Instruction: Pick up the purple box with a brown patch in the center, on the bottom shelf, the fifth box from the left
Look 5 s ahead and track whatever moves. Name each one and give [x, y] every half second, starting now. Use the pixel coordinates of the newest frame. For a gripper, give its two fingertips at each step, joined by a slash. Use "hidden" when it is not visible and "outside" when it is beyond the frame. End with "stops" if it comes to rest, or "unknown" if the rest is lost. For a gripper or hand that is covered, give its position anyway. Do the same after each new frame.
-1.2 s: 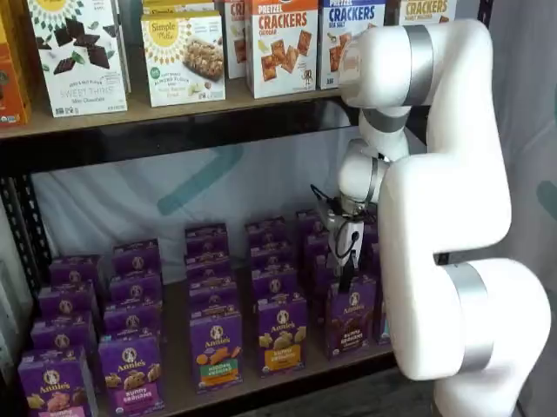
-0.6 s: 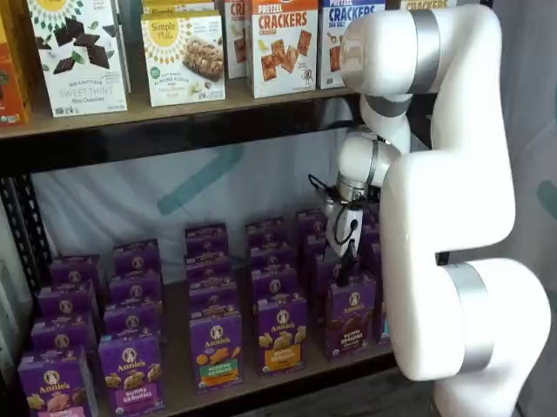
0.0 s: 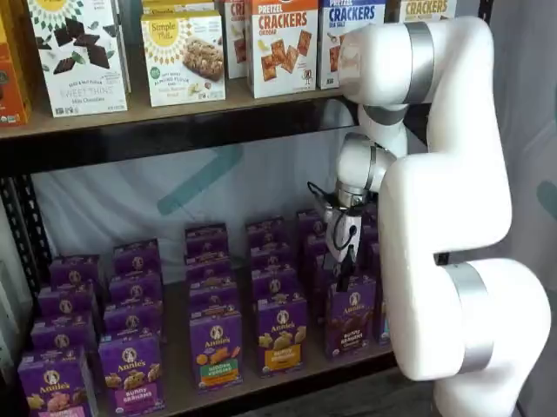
robot gripper: [340, 292]/[332, 275] [341, 293]/[332, 277] [342, 295]/[333, 279] [344, 303]/[336, 286] [343, 307]/[335, 290] [343, 309]/[336, 293] [346, 310]/[338, 293] [345, 309]/[338, 294] [345, 307]/[339, 296] stops

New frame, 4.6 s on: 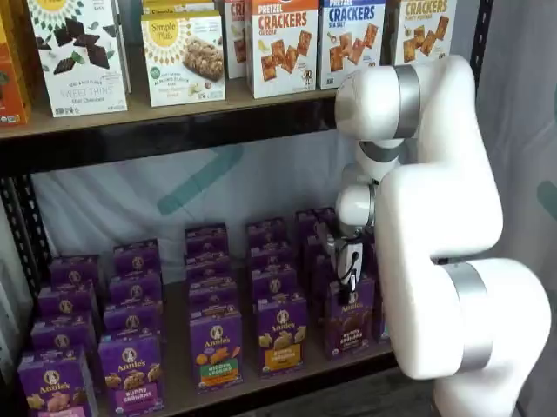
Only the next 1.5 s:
purple chocolate Bunny Grahams box: [350, 317] [352, 320] [359, 329] [362, 335]
robot gripper: [343, 305]/[339, 297] [346, 303]/[343, 296] [357, 310]/[352, 301] [365, 315]/[359, 306]

